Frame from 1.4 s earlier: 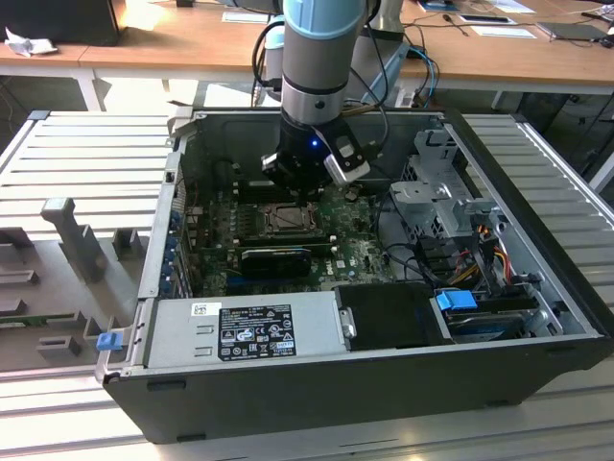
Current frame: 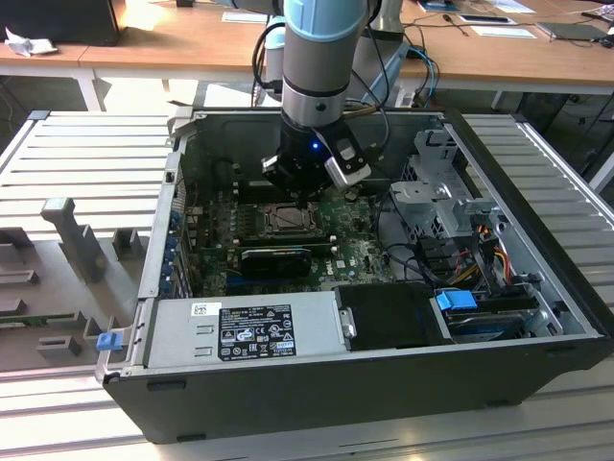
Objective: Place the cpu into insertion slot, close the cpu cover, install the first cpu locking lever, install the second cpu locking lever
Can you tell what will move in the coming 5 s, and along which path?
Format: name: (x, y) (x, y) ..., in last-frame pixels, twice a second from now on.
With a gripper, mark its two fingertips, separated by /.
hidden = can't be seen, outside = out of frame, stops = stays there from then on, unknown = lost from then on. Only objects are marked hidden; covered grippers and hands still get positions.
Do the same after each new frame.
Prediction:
gripper: (302, 207)/(301, 207) (302, 207)/(301, 207) (302, 204)/(302, 204) (302, 201)/(302, 201) (303, 204)/(302, 204) (303, 209)/(303, 209) (304, 215)/(303, 215) (303, 218)/(302, 218) (299, 221)/(299, 221) (290, 225)/(290, 225) (279, 229)/(279, 229)

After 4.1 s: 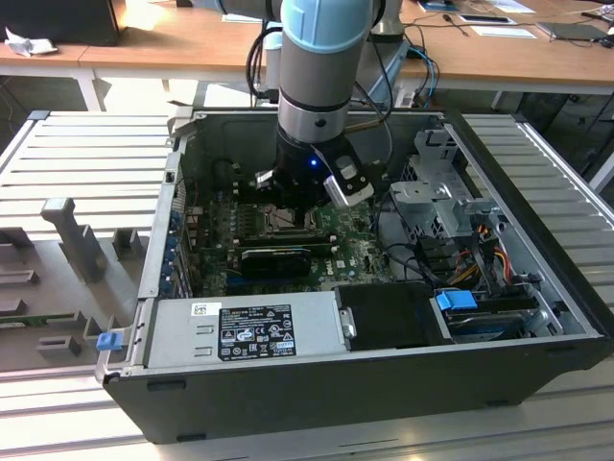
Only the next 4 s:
gripper: (298, 223)/(298, 223) (286, 226)/(286, 226) (279, 230)/(279, 230) (274, 235)/(274, 235) (272, 233)/(271, 233) (269, 234)/(268, 234) (265, 236)/(265, 236) stops

